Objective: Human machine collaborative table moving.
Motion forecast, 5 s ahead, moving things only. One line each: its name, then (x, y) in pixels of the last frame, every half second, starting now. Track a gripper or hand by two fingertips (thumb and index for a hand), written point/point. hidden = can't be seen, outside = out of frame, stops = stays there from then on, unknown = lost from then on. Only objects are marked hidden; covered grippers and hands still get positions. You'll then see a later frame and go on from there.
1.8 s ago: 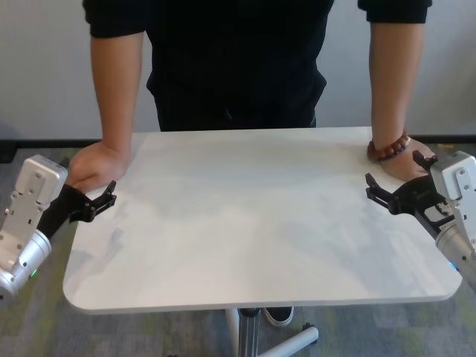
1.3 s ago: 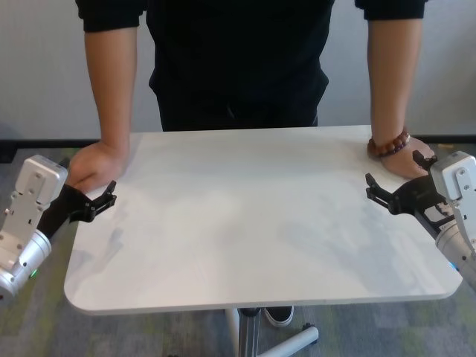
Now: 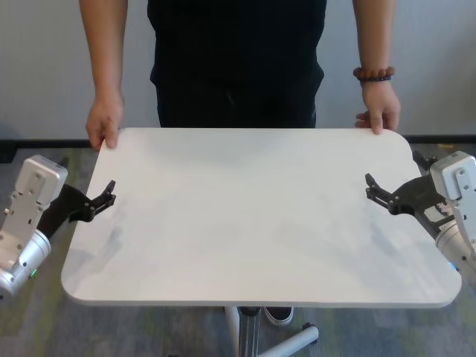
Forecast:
left gripper: (66, 158)/(113, 181) (36, 208)/(72, 229) (6, 258)/(31, 278) (0, 311)/(27, 331) (10, 312)/(47, 350) (30, 305)/(65, 345) (52, 298)/(82, 337) (74, 291)/(99, 328) (95, 293)/(116, 330) (114, 291)/(132, 328) (130, 291)/(143, 326)
right gripper: (415, 152)/(367, 175) (410, 187)/(360, 219) (404, 222)/(353, 263) (399, 281)/(351, 329) (402, 304)/(359, 352) (402, 303)/(362, 350) (401, 298)/(363, 344) (400, 293)/(364, 339) (402, 292)/(370, 338) (402, 286)/(372, 331) (403, 281)/(375, 324)
hand on the left: (111, 147)/(97, 150) (111, 147)/(98, 149) (112, 148)/(99, 149) (115, 146)/(102, 146) (119, 143)/(106, 145) (118, 144)/(105, 146) (116, 146)/(103, 149) (113, 148)/(100, 152) (112, 150)/(99, 154) stops
hand on the right: (377, 133)/(391, 132) (374, 130)/(385, 130) (371, 128)/(379, 127) (372, 127)/(400, 138) (392, 148)/(411, 150) (394, 151)/(413, 153) (389, 148)/(413, 155) (385, 145)/(414, 156) (383, 144)/(415, 157) stops

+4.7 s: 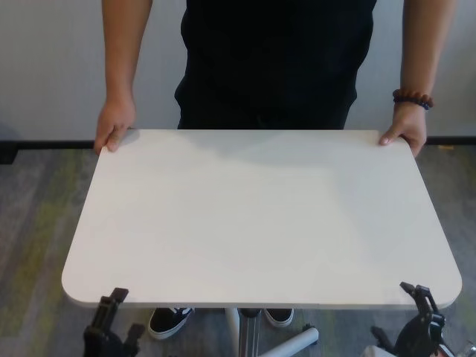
left gripper: (122, 290)/(138, 326) (135, 291)/(147, 327) (126, 275)/(140, 312) (123, 269)/(135, 307) (118, 263)/(129, 303) stops
right gripper: (402, 283)/(373, 328) (405, 279)/(376, 322) (406, 277)/(379, 321) (407, 272)/(382, 315) (402, 268)/(380, 311) (398, 264)/(377, 306) (390, 259)/(373, 302) (383, 255)/(368, 298) (381, 249)/(368, 293) stops
hand on the left: (111, 150)/(97, 154) (110, 150)/(97, 155) (110, 150)/(97, 155) (110, 150)/(97, 155) (110, 150)/(97, 154) (109, 151)/(95, 154) (105, 151)/(95, 152) (102, 152)/(95, 149) stops
hand on the right: (382, 144)/(414, 156) (380, 144)/(413, 156) (380, 144)/(411, 155) (380, 144)/(412, 155) (380, 145)/(412, 154) (377, 143)/(410, 152) (374, 141)/(407, 150) (372, 139)/(404, 148) stops

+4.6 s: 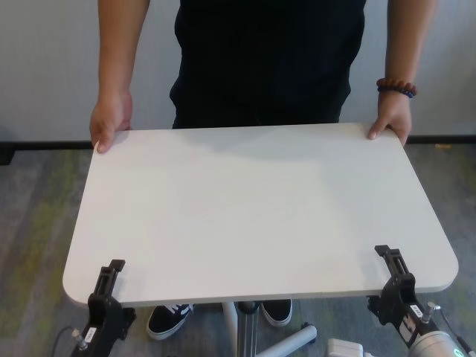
white rolling table: (257, 224) (258, 224) (258, 224) (258, 224) (258, 224) (258, 224) (259, 224) (259, 224) (259, 224) (258, 225) (262, 213)
left gripper: (118, 260)/(130, 303) (118, 260)/(130, 303) (118, 261)/(130, 303) (119, 261)/(130, 303) (121, 265)/(130, 297) (123, 269)/(129, 290) (124, 273)/(128, 285) (124, 273)/(128, 285) (124, 273)/(128, 285) (119, 274)/(124, 286) (120, 261)/(125, 273)
right gripper: (379, 247)/(368, 292) (380, 248)/(367, 292) (381, 248)/(367, 292) (381, 248)/(367, 292) (379, 251)/(370, 284) (378, 255)/(372, 277) (377, 259)/(373, 271) (377, 259)/(373, 271) (377, 259)/(373, 271) (380, 261)/(376, 274) (386, 245)/(382, 258)
hand on the left: (100, 152)/(94, 149) (101, 152)/(95, 149) (102, 152)/(95, 149) (102, 152)/(95, 149) (102, 152)/(95, 149) (102, 152)/(96, 149) (101, 151)/(99, 148) (96, 148)/(107, 144) (96, 149)/(107, 144) (95, 148)/(106, 144) (97, 134)/(108, 131)
hand on the right: (370, 138)/(402, 146) (371, 138)/(402, 145) (372, 138)/(403, 145) (372, 138)/(403, 145) (372, 138)/(404, 145) (383, 142)/(405, 147) (397, 151)/(410, 156) (414, 170)/(422, 176) (427, 190)/(432, 196) (432, 201)/(439, 205) (439, 187)/(447, 191)

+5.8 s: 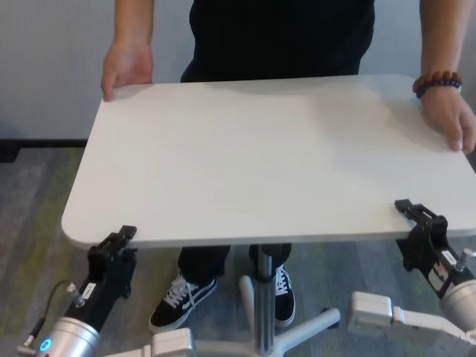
white rolling table: (272, 182) (259, 175) (251, 166) (252, 160) (256, 158) (260, 157) (262, 157) (264, 158) (264, 160) (262, 162) (259, 164)
left gripper: (130, 228)/(134, 239) (131, 211)/(134, 224) (133, 197)/(137, 209) (140, 186)/(144, 200) (149, 180)/(152, 193) (158, 174)/(160, 187) (164, 173)/(166, 185) (170, 173)/(172, 185) (175, 173)/(177, 185) (177, 177)/(178, 189) (178, 181)/(180, 193)
right gripper: (400, 202)/(396, 215) (382, 190)/(379, 203) (368, 176)/(365, 190) (361, 166)/(359, 179) (359, 163)/(357, 177) (357, 161)/(355, 174) (356, 161)/(354, 174) (355, 161)/(353, 174) (354, 162)/(352, 175) (351, 167)/(349, 179) (348, 171)/(346, 183)
hand on the left: (107, 100)/(115, 97) (97, 92)/(106, 89) (91, 85)/(100, 81) (95, 80)/(104, 77) (103, 77)/(112, 75) (111, 75)/(120, 73) (116, 76)/(125, 74) (121, 78)/(129, 76) (125, 80)/(131, 77) (124, 82)/(127, 78) (123, 84)/(122, 79)
hand on the right: (456, 150)/(468, 153) (437, 141)/(447, 144) (422, 129)/(432, 132) (417, 118)/(427, 121) (417, 118)/(427, 121) (417, 118)/(426, 121) (415, 118)/(424, 122) (413, 117)/(422, 123) (411, 117)/(419, 124) (407, 121)/(414, 128) (403, 124)/(410, 132)

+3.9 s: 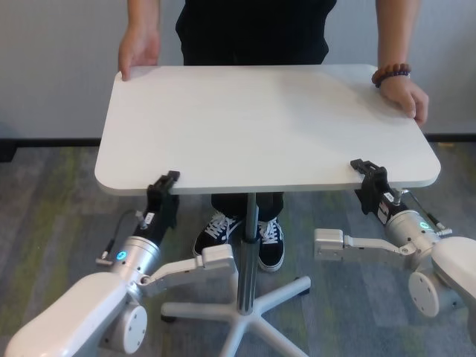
white rolling table: (265, 159) (262, 162) (259, 164) (257, 166) (257, 166) (257, 166) (257, 166) (258, 165) (256, 165) (249, 166) (243, 166)
left gripper: (175, 173)/(176, 184) (176, 176)/(178, 188) (178, 180)/(180, 192) (179, 183)/(182, 195) (180, 182)/(182, 194) (180, 182)/(182, 194) (180, 181)/(182, 194) (180, 179)/(182, 195) (178, 172)/(183, 197) (174, 169)/(181, 203) (166, 177)/(171, 213)
right gripper: (355, 161)/(353, 174) (352, 166)/(350, 178) (349, 170)/(347, 183) (347, 174)/(345, 186) (347, 175)/(345, 187) (347, 175)/(345, 187) (347, 175)/(345, 187) (348, 174)/(344, 191) (348, 174)/(343, 201) (345, 176)/(340, 210) (343, 182)/(339, 219)
hand on the left: (125, 80)/(132, 77) (124, 81)/(128, 78) (123, 83)/(123, 78) (122, 84)/(119, 79) (122, 83)/(119, 78) (122, 83)/(119, 77) (123, 82)/(119, 77) (123, 81)/(119, 77) (122, 83)/(119, 78) (115, 88)/(112, 82) (110, 90)/(106, 84)
hand on the right: (412, 117)/(420, 123) (408, 120)/(415, 127) (404, 123)/(411, 131) (400, 126)/(407, 135) (399, 129)/(408, 136) (398, 132)/(408, 137) (398, 133)/(408, 137) (398, 133)/(408, 136) (396, 131)/(407, 134) (389, 127)/(400, 131) (383, 125)/(394, 129)

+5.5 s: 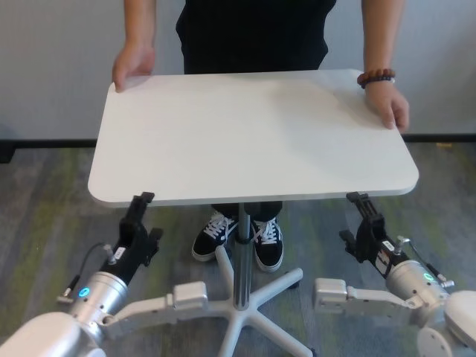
white rolling table: (251, 168) (252, 170) (252, 171) (252, 171) (252, 174) (250, 178) (247, 187) (247, 204) (257, 226) stops
left gripper: (148, 193)/(157, 229) (128, 183)/(156, 220) (117, 176)/(157, 215) (123, 179)/(165, 221) (130, 167)/(176, 212) (128, 120)/(178, 167) (136, 118)/(184, 165) stops
right gripper: (350, 194)/(341, 232) (356, 182)/(330, 222) (352, 173)/(314, 214) (330, 170)/(291, 213) (313, 156)/(274, 202) (305, 123)/(267, 173) (303, 115)/(266, 165) stops
hand on the left: (119, 91)/(115, 86) (123, 93)/(111, 92) (121, 103)/(107, 104) (114, 115)/(104, 115) (113, 116)/(103, 116) (109, 118)/(101, 119) (101, 131)/(92, 131) (92, 153)/(81, 153) (89, 181)/(77, 178) stops
hand on the right: (390, 127)/(402, 132) (393, 133)/(405, 139) (394, 137)/(407, 143) (393, 140)/(407, 144) (393, 147)/(408, 150) (393, 154)/(409, 158) (393, 165)/(409, 168) (398, 184)/(415, 185) (414, 208)/(432, 208) (415, 211)/(434, 212) (415, 213)/(434, 213)

